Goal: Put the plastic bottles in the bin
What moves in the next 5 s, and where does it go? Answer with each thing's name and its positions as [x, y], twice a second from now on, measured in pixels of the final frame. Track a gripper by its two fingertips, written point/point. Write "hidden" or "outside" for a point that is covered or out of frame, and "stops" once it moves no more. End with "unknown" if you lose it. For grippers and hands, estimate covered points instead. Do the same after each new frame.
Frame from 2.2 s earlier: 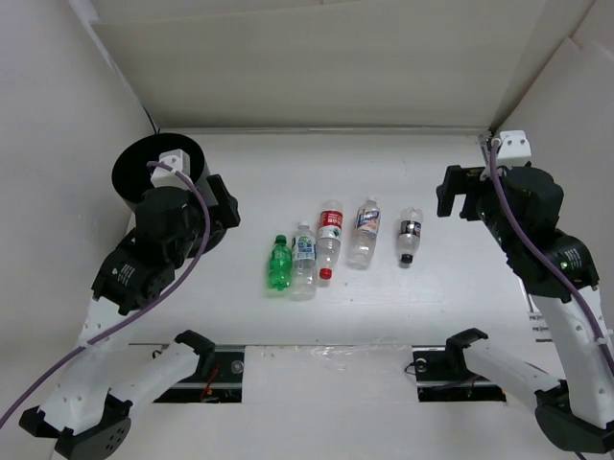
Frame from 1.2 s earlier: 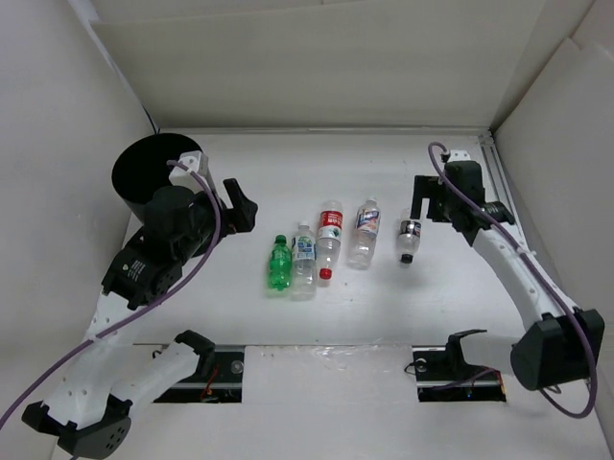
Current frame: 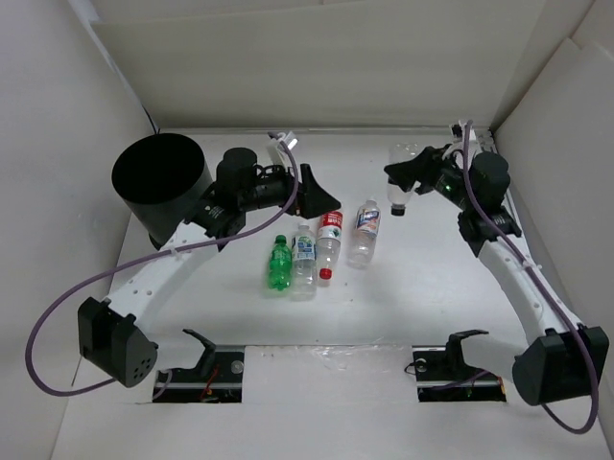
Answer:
small clear bottle with black cap and label: [401, 178] [341, 180] [291, 159] [228, 111] hidden hidden hidden hidden hidden hidden hidden
clear bottle with orange and blue label: [365, 233] [365, 233] [365, 233] [365, 233] [365, 233] [365, 233] [375, 232] [392, 206] [405, 178] [416, 171] [418, 168]
robot's left gripper: [320, 196]/[340, 204] [337, 186]/[349, 203] [329, 190]/[337, 199] [220, 116]/[237, 107] [143, 165]/[164, 140] [152, 156]/[181, 130] [239, 143]/[269, 138] [337, 186]/[362, 194] [392, 199]/[424, 214] [394, 193]/[428, 207] [387, 184]/[424, 197]
robot's right gripper: [384, 167]/[398, 164] [316, 177]/[317, 167] [299, 172]/[295, 157] [346, 151]/[365, 138] [359, 173]/[384, 167] [363, 195]/[393, 197] [358, 223]/[381, 226] [385, 198]/[401, 203] [392, 163]/[405, 162] [399, 159]/[410, 158] [403, 161]/[415, 162]

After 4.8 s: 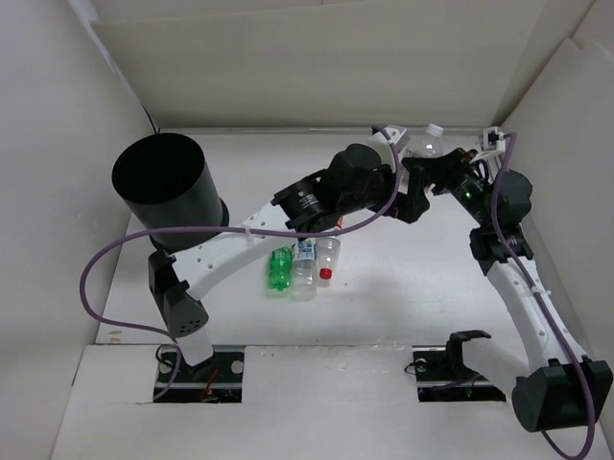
clear bottle with orange and blue label: [417, 170] [419, 165] [391, 152] [191, 109] [158, 141] [169, 193] [168, 202] [168, 202] [168, 202] hidden [168, 202]
clear bottle with red cap and label: [329, 240] [329, 240] [329, 240] [329, 240] [330, 239] [332, 238] [366, 212] [360, 192] [331, 184] [267, 134] [166, 122]
robot's left gripper: [391, 189]/[427, 203] [383, 185]/[420, 198] [374, 179]/[393, 185] [195, 132]/[211, 121] [148, 169]/[174, 144] [145, 173]/[174, 147] [274, 155]/[308, 154] [318, 177]/[342, 184] [328, 183]/[346, 192] [309, 159]/[319, 160] [147, 119]/[159, 110]
robot's right gripper: [402, 158]/[413, 158] [405, 158]/[415, 159] [401, 159]/[419, 159] [365, 190]/[388, 188] [321, 205]/[347, 202] [318, 218]/[343, 218] [356, 201]/[369, 203] [353, 157]/[359, 159] [317, 150]/[318, 148] [306, 135]/[317, 129] [311, 190]/[339, 182]

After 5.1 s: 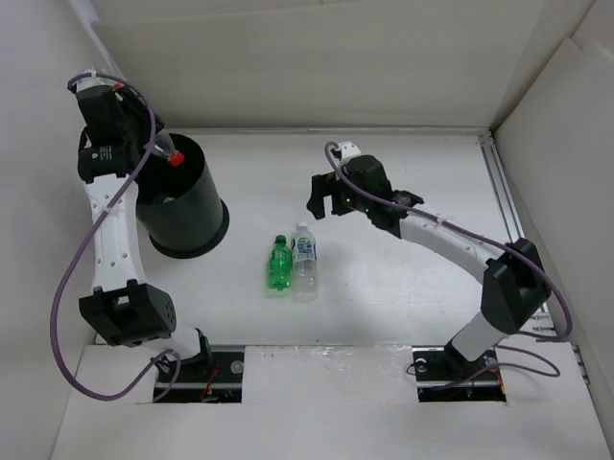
clear bottle with red cap and label: [141, 123] [175, 159] hidden [183, 191] [183, 191] [183, 191] hidden [183, 191] [183, 191] [183, 191] hidden
clear bottle with blue and green label: [304, 261] [304, 261] [321, 253] [362, 193] [328, 186] [282, 174] [235, 137] [141, 144] [165, 160] [167, 179] hidden
green plastic bottle: [279, 264] [279, 264] [279, 264] [279, 264] [279, 264] [279, 264] [279, 264] [279, 264] [280, 264] [284, 264] [293, 247]
robot's left gripper: [142, 128]/[155, 117] [127, 157]/[156, 130] [186, 148]/[220, 132] [288, 193]/[312, 196] [302, 191]/[314, 206] [304, 195]/[314, 212] [242, 142]/[257, 139] [134, 157]/[153, 136] [134, 164]/[160, 137] [148, 168]/[175, 145] [202, 181]/[231, 170]
robot's right gripper: [308, 205]/[336, 196] [296, 240]/[326, 232] [313, 248]/[326, 246] [354, 180]/[373, 180] [304, 185]/[314, 175] [269, 178]/[273, 168] [301, 158]/[319, 144] [285, 215]/[317, 207] [275, 246]/[307, 242] [272, 255]/[293, 254] [287, 244]/[308, 244]

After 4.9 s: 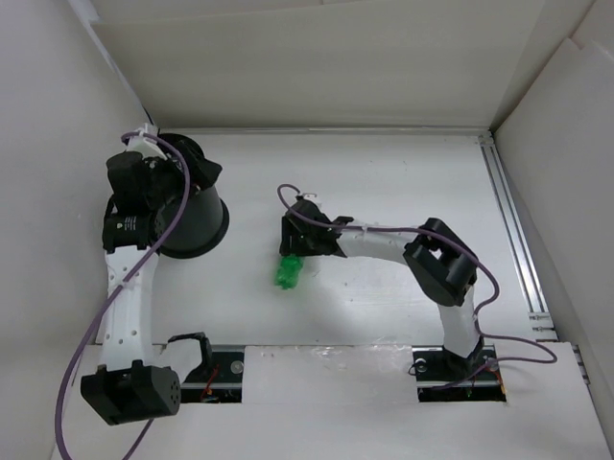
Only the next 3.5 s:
green plastic bottle: [292, 260] [302, 186] [270, 181] [249, 178] [220, 167] [169, 172] [150, 167] [151, 193]
robot's left gripper: [192, 180]/[220, 166] [240, 195]/[261, 195] [247, 193]/[264, 197] [253, 191]/[262, 194] [211, 141]/[223, 136] [143, 157]/[168, 131] [127, 172]/[158, 145] [125, 235]/[161, 214]
robot's right gripper: [282, 249]/[302, 249] [291, 168]/[313, 169] [254, 157]/[275, 154] [230, 160]/[250, 155] [266, 149]/[296, 144] [327, 162]/[359, 158] [410, 175]/[454, 172] [491, 214]/[540, 212]

